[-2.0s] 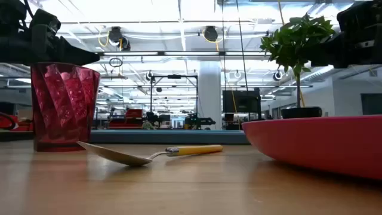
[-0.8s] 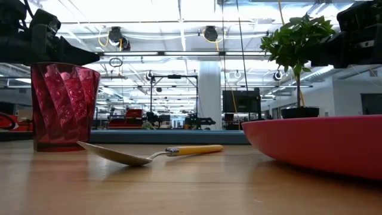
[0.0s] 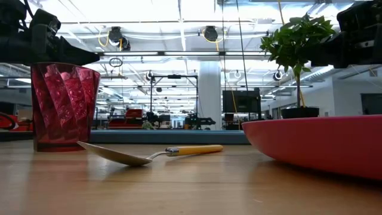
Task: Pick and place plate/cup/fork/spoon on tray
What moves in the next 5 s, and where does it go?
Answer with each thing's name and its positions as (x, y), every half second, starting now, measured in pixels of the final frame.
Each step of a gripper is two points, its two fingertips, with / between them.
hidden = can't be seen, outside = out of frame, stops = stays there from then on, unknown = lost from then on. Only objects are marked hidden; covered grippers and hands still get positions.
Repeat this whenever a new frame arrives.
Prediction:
robot's left gripper: (100, 57)/(99, 57) (100, 57)/(99, 57) (100, 57)/(99, 57) (100, 57)/(99, 57) (100, 57)/(99, 57) (100, 57)/(99, 56) (98, 42)/(98, 41) outside outside outside outside
robot's right gripper: (299, 63)/(299, 63) (299, 63)/(299, 63) (299, 63)/(299, 63) (299, 63)/(299, 63) (299, 63)/(299, 63) (299, 63)/(299, 63) (299, 63)/(299, 63) (298, 55)/(298, 55) (304, 12)/(304, 12) outside (251, 5)/(251, 5)

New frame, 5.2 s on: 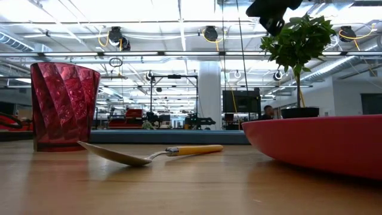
pink translucent cup: (64, 106) (64, 106) (64, 106) (64, 106) (64, 106) (64, 106) (65, 100) (92, 68) (121, 55) (129, 70) (130, 88)
robot's left gripper: outside outside (56, 29)/(44, 24) (52, 43)/(38, 38) (52, 71)/(20, 67) (43, 73)/(30, 73) (42, 70)/(39, 70) (66, 24)/(66, 24) (113, 32)/(113, 32) (128, 55)/(128, 56) (134, 75)/(134, 75)
robot's right gripper: (249, 17)/(249, 17) (245, 24)/(245, 24) (246, 23)/(246, 23) (256, 15)/(256, 15) stops

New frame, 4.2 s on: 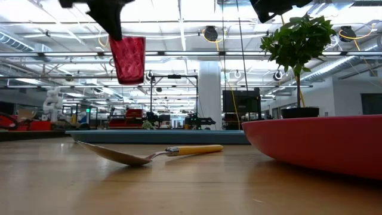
pink translucent cup: (128, 60) (129, 77) (130, 95) (132, 111) (131, 114) (131, 118) stops
robot's left gripper: (121, 43)/(121, 43) (132, 61)/(132, 61) (134, 85)/(134, 86) (134, 99)/(133, 99) (134, 101)/(133, 102) (132, 102)/(131, 103) (129, 96)/(129, 98) (131, 59)/(132, 58) (123, 22)/(121, 17) outside (137, 7)/outside
robot's right gripper: (256, 12)/(256, 12) (257, 13)/(257, 13) (256, 12)/(256, 12) (238, 6)/(238, 6) (238, 5)/(237, 5) (238, 5)/(238, 5) (238, 5)/(238, 5) outside outside outside outside

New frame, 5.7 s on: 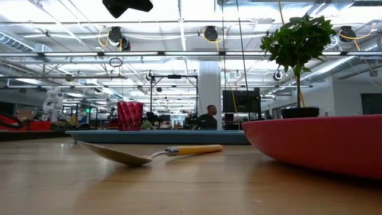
pink plate: (328, 145) (326, 144) (325, 124) (304, 59) (276, 28) (235, 40) (204, 66) (183, 93) (172, 106) (171, 118) (171, 123)
robot's left gripper: (151, 7)/outside outside outside outside (142, 21)/(136, 16) (129, 22)/(127, 19) (115, 31)/(115, 30) (118, 30)/(119, 29) (124, 35)/(125, 34) (126, 36)/(127, 36) (138, 26)/(139, 25)
robot's right gripper: outside outside outside outside outside (293, 9)/(293, 9) (223, 67)/(223, 67) (197, 87)/(197, 87) (187, 114)/(187, 114) (185, 121)/(185, 121) (185, 123)/(185, 123)

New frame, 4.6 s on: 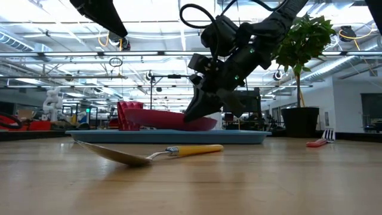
pink plate: (171, 120) (171, 124) (170, 127) (167, 127) (164, 130) stops
robot's left gripper: (126, 36)/(128, 35) (140, 25)/(141, 24) (142, 24)/(143, 23) (142, 24)/(144, 22) (142, 23)/(144, 22) (155, 6)/(157, 4) (157, 4)/(158, 1) (155, 0)/outside outside stops
robot's right gripper: (185, 121)/(185, 121) (184, 128)/(184, 128) (183, 132)/(183, 132) (179, 127)/(179, 127) (178, 125)/(177, 123) (187, 110)/(186, 108) (226, 89)/(227, 91) (284, 110)/(290, 112) (315, 132)/(323, 133) (319, 133)/(328, 134) (315, 140)/(323, 141)

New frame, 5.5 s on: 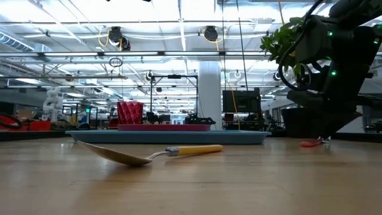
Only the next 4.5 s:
fork with pink handle: (318, 141) (317, 141) (317, 141) (318, 141) (320, 142) (321, 142) (328, 142) (337, 142) (330, 137) (292, 116)
robot's left gripper: outside outside outside outside outside outside outside outside outside (162, 4)/(163, 0)
robot's right gripper: (316, 140)/(324, 140) (309, 134)/(318, 135) (314, 138)/(323, 140) (314, 142)/(323, 143) (313, 140)/(320, 141) (315, 137)/(324, 139) (321, 145)/(329, 146) (335, 148)/(339, 148) (327, 144)/(329, 144) (284, 120)/(286, 121)

